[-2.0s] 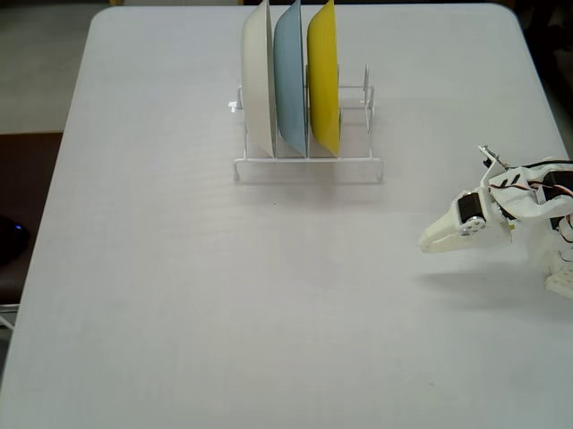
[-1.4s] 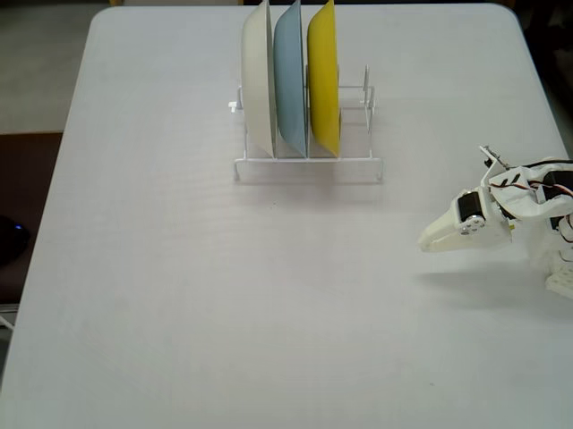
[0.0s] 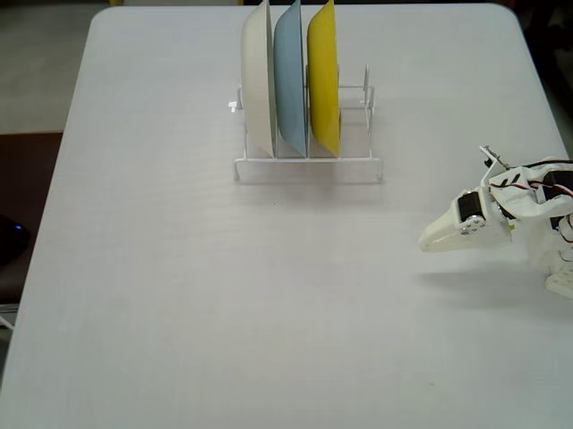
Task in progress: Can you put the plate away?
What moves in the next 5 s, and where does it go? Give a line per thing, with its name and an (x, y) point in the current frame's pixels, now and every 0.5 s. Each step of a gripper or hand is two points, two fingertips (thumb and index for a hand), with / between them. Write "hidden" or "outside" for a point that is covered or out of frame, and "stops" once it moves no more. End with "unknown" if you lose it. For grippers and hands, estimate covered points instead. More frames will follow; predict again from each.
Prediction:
orange plate: hidden hidden hidden (66, 322) (261, 275) (325, 263) (340, 261) (342, 256) (343, 253) (343, 250) (344, 248)
human hand: outside outside outside (137, 261)/(112, 299) (252, 203)/(257, 244) (292, 184)/(308, 224) (303, 179)/(324, 218) (306, 174)/(327, 214) (308, 171)/(328, 210) stops
gripper: (420, 241)/(420, 241) (420, 241)/(420, 241) (420, 241)/(420, 241) (420, 241)/(420, 241) (420, 241)/(420, 241) (420, 241)/(420, 241) (422, 240)/(422, 240) (392, 181)/(392, 181) (344, 185)/(344, 185) (304, 189)/(304, 189) (286, 200)/(275, 192)

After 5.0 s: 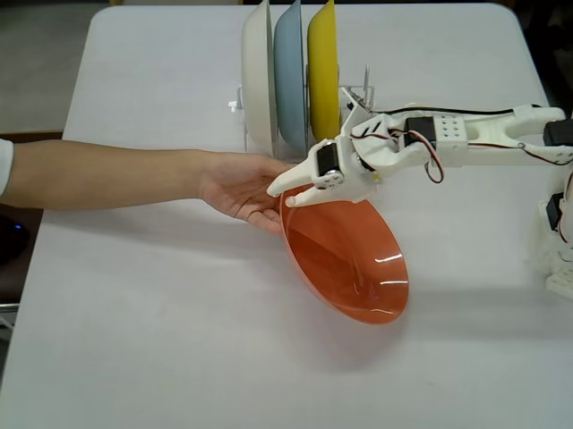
orange plate: (344, 248) (339, 260) (344, 258) (346, 271) (339, 228) (347, 179) (410, 113) (419, 74) (409, 53) (398, 41) (386, 34)
human hand: (310, 167)/(329, 206) (300, 177)/(322, 214) (306, 176)/(327, 214) (308, 172)/(329, 212) (306, 170)/(328, 210) (304, 168)/(327, 209) (297, 171)/(322, 213) (273, 184)/(301, 226) outside outside outside
gripper: (286, 200)/(275, 192) (274, 215)/(260, 203) (281, 232)/(268, 220) (286, 231)/(282, 228) (303, 182)/(302, 181) (375, 122)/(375, 121) (463, 61)/(464, 61) (457, 56)/(458, 56) (439, 48)/(439, 48) (412, 28)/(411, 28) (400, 17)/(399, 17)

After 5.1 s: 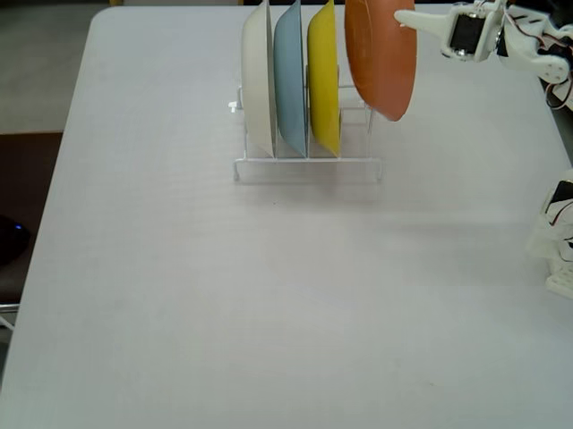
orange plate: (383, 32) (380, 26) (377, 19) (374, 35) (372, 56) (370, 77) (366, 77) (362, 77) stops
gripper: (401, 10)/(401, 10) outside outside outside (381, 24)/(380, 24) (384, 28)/(384, 28) (381, 47)/(375, 37) (385, 67)/(367, 42) (393, 35)/(376, 13) (402, 86)/(396, 72) (410, 175)/(409, 175)

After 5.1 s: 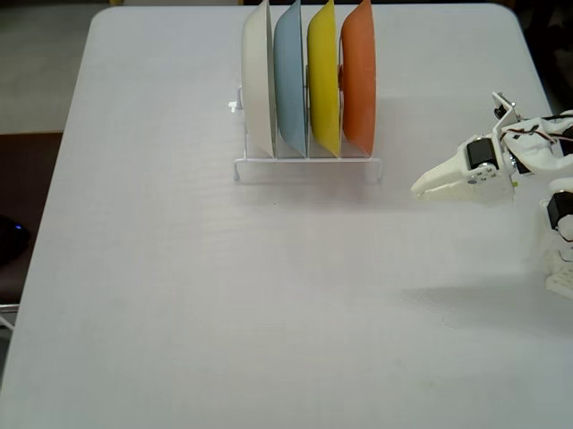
gripper: (412, 185)/(412, 185) (413, 214)/(413, 214) (419, 228)/(419, 228) (420, 236)/(420, 236) stops

